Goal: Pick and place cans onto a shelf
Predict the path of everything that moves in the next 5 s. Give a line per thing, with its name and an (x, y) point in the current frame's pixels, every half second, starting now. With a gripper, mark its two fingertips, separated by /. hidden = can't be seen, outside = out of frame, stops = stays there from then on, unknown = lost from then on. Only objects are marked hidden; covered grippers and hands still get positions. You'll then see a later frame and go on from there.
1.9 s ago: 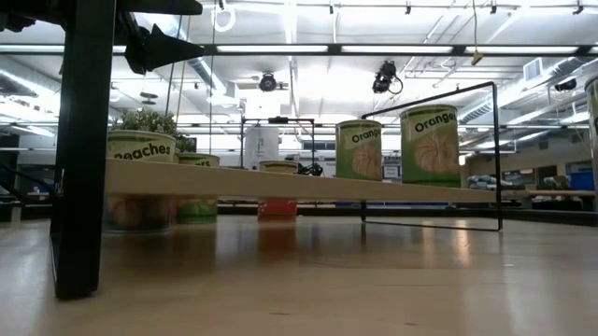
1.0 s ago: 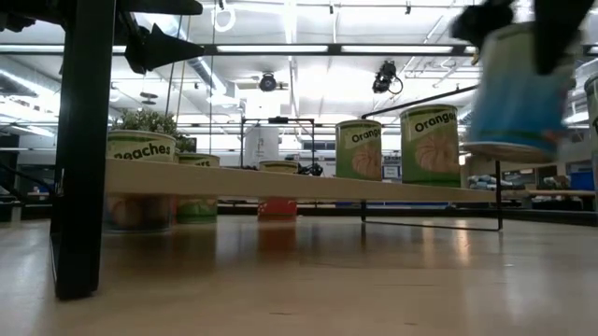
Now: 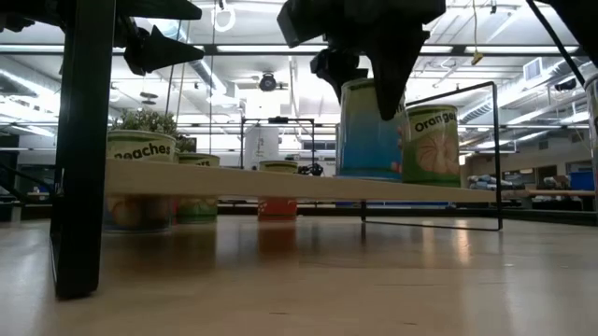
blue cherries can: (371, 130) (376, 135) (377, 135) (387, 138) stops
green pears can: (196, 189) (196, 189) (196, 189) (196, 189) (196, 189) (196, 189) (196, 189) (198, 189) (204, 189) (211, 188) (219, 188)
robot's left gripper: (204, 56)/(203, 17) (204, 56)/(203, 17) (204, 56)/(203, 17) (204, 57)/(203, 18) (192, 44)/(187, 8) (173, 38)/(167, 7) (162, 97)/(178, 78) (146, 148)/(172, 134) (155, 178)/(182, 168) (176, 181)/(199, 170) (188, 161)/(206, 148)
robot's right gripper: (388, 119)/(354, 128) (392, 118)/(352, 125) (327, 106)/(304, 105) (361, 123)/(332, 114) (297, 114)/(285, 111) (254, 117)/(252, 116) (255, 115)/(248, 109) (247, 123)/(238, 120) (269, 138)/(259, 133) (268, 144)/(259, 140) (233, 136)/(228, 134)

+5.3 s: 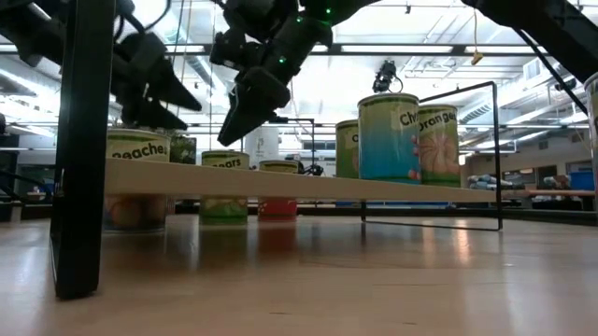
green pears can: (224, 188) (224, 188) (224, 188) (225, 186) (247, 162) (284, 133) (302, 136) (328, 142) (333, 144) stops
robot's left gripper: (189, 129)/(203, 110) (179, 112)/(193, 90) (179, 111)/(192, 88) (178, 112)/(191, 90) (176, 116)/(189, 95) stops
robot's right gripper: (221, 141)/(218, 139) (210, 143)/(211, 144) (221, 161)/(222, 161) (217, 172)/(220, 170) (226, 130)/(224, 133) (281, 113)/(265, 128) (297, 119)/(279, 130) (318, 123)/(295, 132) (317, 124)/(293, 128) (298, 123)/(276, 120) (269, 124)/(256, 115)

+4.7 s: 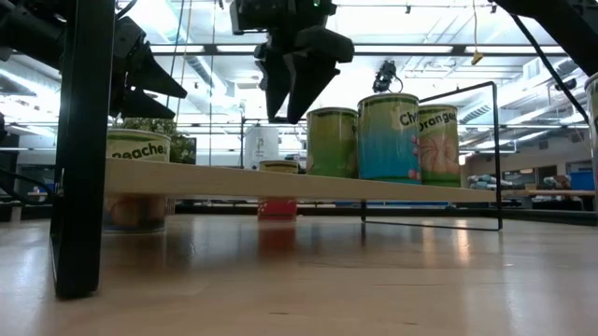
red pineapple can: hidden hidden hidden hidden hidden (168, 185) (184, 185) (205, 186) (213, 187) stops
robot's left gripper: (176, 116)/(189, 96) (183, 96)/(188, 67) (147, 102)/(162, 74) (78, 137)/(92, 121) (83, 145)/(94, 138) (126, 160)/(130, 164) (174, 155)/(181, 157) (173, 93)/(180, 85) (156, 98)/(157, 91) (139, 82)/(138, 66) (135, 84)/(130, 62)
robot's right gripper: (290, 123)/(269, 117) (266, 125)/(254, 115) (241, 91)/(236, 85) (240, 93)/(243, 93) (232, 86)/(237, 87) (231, 85)/(236, 86) (240, 74)/(244, 77) (234, 65)/(239, 71) (197, 63)/(206, 74) (188, 68)/(201, 81) (179, 127)/(193, 130)

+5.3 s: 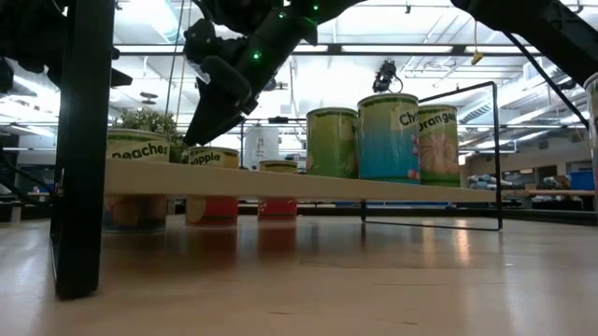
red pineapple can: (213, 187) (214, 186) (219, 182) (241, 163) (262, 143) (281, 128) (285, 131) (285, 131) (291, 130) (318, 127) (333, 126)
robot's right gripper: (186, 141)/(198, 142) (196, 165)/(207, 163) (203, 173)/(213, 170) (213, 104)/(217, 110) (251, 96)/(242, 110) (282, 117)/(275, 130) (283, 104)/(275, 111) (245, 83)/(245, 93) (237, 101)/(244, 103) (280, 106)/(277, 109) (221, 83)/(229, 89)

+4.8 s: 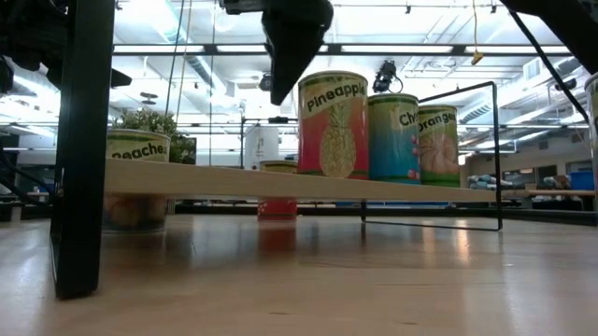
purple peaches can: (134, 182) (134, 182) (134, 182) (134, 182) (134, 182) (134, 182) (142, 173) (191, 112) (234, 125) (243, 129) (242, 129)
robot's left gripper: (133, 81)/(117, 50) (113, 103)/(76, 56) (132, 112)/(123, 79) (131, 114)/(128, 88) (119, 132)/(122, 107) stops
robot's right gripper: (275, 105)/(273, 103) (172, 73)/(184, 85) (136, 55)/(154, 72) (129, 108)/(147, 117) (126, 138)/(146, 141) (130, 155)/(148, 156) (131, 153)/(146, 155) (186, 85)/(192, 99) (236, 102)/(232, 120) (265, 118)/(261, 132) (219, 60)/(226, 80)

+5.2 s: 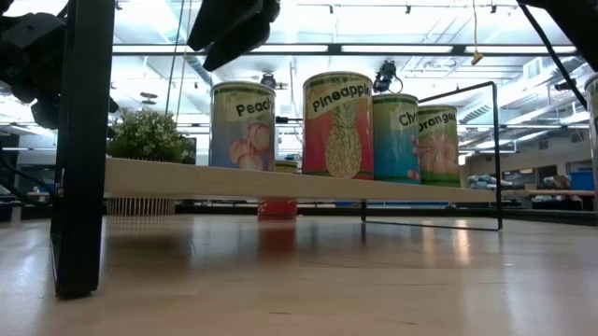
purple peaches can: (242, 129) (242, 129) (256, 132) (264, 134) (271, 136) (280, 137) (288, 138) stops
robot's left gripper: (118, 134)/(122, 109) (119, 134)/(123, 109) (118, 134)/(122, 109) (118, 134)/(122, 110) (118, 134)/(122, 110) (118, 134)/(122, 110) (118, 135)/(121, 110) (119, 134)/(122, 110) (129, 120)/(129, 98) (128, 121)/(126, 99) (127, 122)/(123, 101)
robot's right gripper: (192, 47)/(206, 68) (192, 68)/(203, 83) (220, 98)/(226, 103) (227, 72)/(235, 79) (223, 107)/(233, 109) (246, 119)/(252, 118) (224, 92)/(237, 101) (239, 29)/(242, 61) (398, 35)/(387, 77) (551, 118)/(504, 135) outside/(545, 124)

